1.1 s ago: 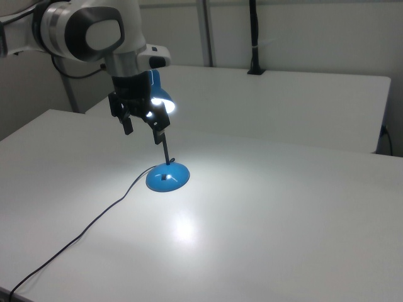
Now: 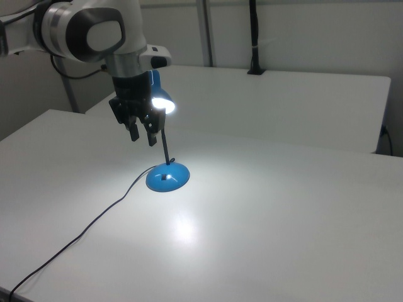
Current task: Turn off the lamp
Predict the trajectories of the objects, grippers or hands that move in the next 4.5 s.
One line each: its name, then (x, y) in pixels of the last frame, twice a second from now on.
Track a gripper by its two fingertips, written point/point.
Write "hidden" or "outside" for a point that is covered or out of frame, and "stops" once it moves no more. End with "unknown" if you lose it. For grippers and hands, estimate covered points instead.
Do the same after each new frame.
gripper: (155, 144)/(137, 139) (140, 144)/(140, 144) (149, 157)/(149, 157) (161, 172)/(161, 172) (164, 176)/(164, 176) (163, 179)/(163, 179) (164, 180)/(163, 180) (163, 179)/(163, 179) (149, 159)/(149, 159) (152, 140)/(139, 137)

